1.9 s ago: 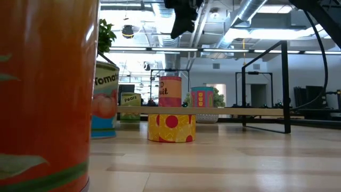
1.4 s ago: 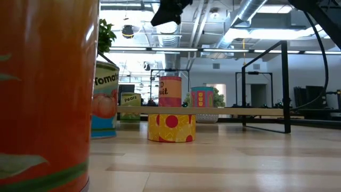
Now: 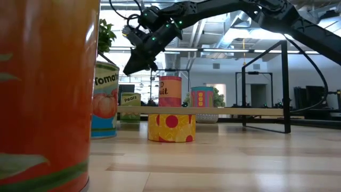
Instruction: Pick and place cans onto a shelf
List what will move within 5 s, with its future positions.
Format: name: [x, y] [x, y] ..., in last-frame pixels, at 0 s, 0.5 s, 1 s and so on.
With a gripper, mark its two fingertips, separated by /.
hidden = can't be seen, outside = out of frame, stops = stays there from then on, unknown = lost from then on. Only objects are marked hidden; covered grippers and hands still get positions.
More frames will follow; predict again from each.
green pears can: [131, 107] [131, 107] [131, 107] [130, 107] [127, 107] [129, 107] [133, 104] [136, 91] [129, 84] [127, 85] [123, 87]
robot's right gripper: [124, 71]/[126, 73] [127, 81]/[128, 82] [127, 82]/[129, 83] [125, 92]/[130, 93] [125, 93]/[129, 94] [128, 96]/[129, 95] [125, 87]/[125, 87] [131, 72]/[131, 72] [124, 63]/[124, 63] [121, 63]/[121, 63] [116, 67]/[117, 68]

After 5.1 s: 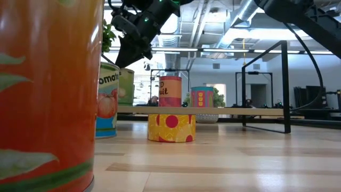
robot's left gripper: [47, 58]/[47, 58] [47, 58]/[47, 58] [47, 58]/[47, 58] [49, 54]/[49, 54] [60, 28]/[60, 28] [108, 27]/[108, 27] [129, 1]/[129, 1] [121, 7]/outside [106, 33]/[99, 24] [99, 56]/[89, 50] [94, 68]/[84, 65]
robot's right gripper: [116, 67]/[118, 68] [114, 66]/[117, 68] [116, 63]/[120, 65] [138, 56]/[143, 57] [179, 62]/[185, 61] [222, 62]/[224, 60] [223, 13]/[222, 18] [198, 15]/[198, 20] [194, 20]/[193, 26] [194, 22]/[194, 27] [195, 27]/[195, 31]

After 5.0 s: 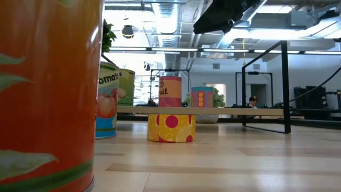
blue tomatoes can: [93, 100] [107, 86] [119, 68] [115, 70] [110, 78] [110, 80] stops
robot's left gripper: [94, 68]/[84, 65] [92, 67]/[92, 67] [128, 24]/[128, 24] [125, 44]/[125, 44] [119, 51]/[119, 51] [119, 51]/[119, 51] [117, 52]/[117, 52] [117, 53]/[117, 53] [123, 46]/[123, 45] [118, 40]/[117, 39] [110, 62]/[109, 62]

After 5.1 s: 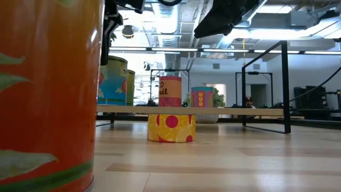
orange green beans can: [45, 91] [45, 91] [45, 91] [45, 91] [45, 91] [55, 81] [72, 64] [89, 48] [111, 56] [135, 71] [150, 81]
robot's left gripper: [110, 62]/[110, 63] [110, 64]/[109, 65] [116, 40]/[115, 40] outside outside [70, 7]/outside [62, 18]/outside [111, 7]/[111, 7] [149, 39]/[149, 39] [154, 54]/[154, 54] [154, 58]/[154, 58]
robot's right gripper: [196, 31]/[196, 36] [195, 32]/[196, 36] [196, 33]/[196, 37] [202, 45]/[204, 48] [203, 50]/[204, 53] [204, 49]/[205, 52] [204, 50]/[205, 52] [204, 50]/[205, 52] [203, 49]/[204, 51] [208, 26]/[210, 30] [215, 16]/[217, 20]

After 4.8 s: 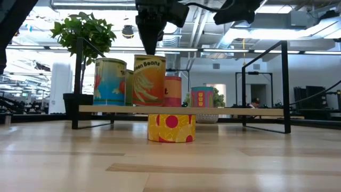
orange green beans can: [149, 81] [150, 81] [151, 82] [150, 83] [149, 83] [146, 82] [143, 82] stops
robot's left gripper: [154, 57]/[154, 57] [155, 59]/[155, 59] [155, 60]/[155, 60] [156, 60]/[157, 59] [177, 60]/[178, 58] [175, 64]/[176, 63] [164, 65]/[166, 64] [170, 65]/[171, 65] [165, 73]/[166, 73] [151, 77]/[152, 78] [158, 78]/[159, 78]
robot's right gripper: [213, 18]/[215, 22] [216, 17]/[218, 21] [217, 22]/[219, 26] [217, 22]/[219, 26] [217, 22]/[219, 26] [217, 22]/[219, 26] [217, 22]/[219, 26] [217, 22]/[219, 26] [218, 23]/[219, 26] stops

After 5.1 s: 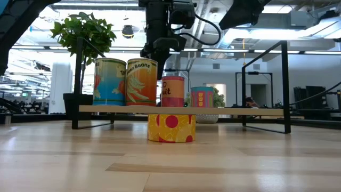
robot's left gripper: [159, 78]/[161, 78] [159, 76]/[161, 76] [177, 50]/[179, 48] [170, 21]/[168, 17] [170, 36]/[170, 34] outside outside outside outside outside outside
robot's right gripper: [219, 24]/[220, 28] [219, 24]/[220, 28] [230, 26]/[232, 28] [246, 30]/[248, 33] [260, 27]/[260, 31] outside outside outside outside outside outside

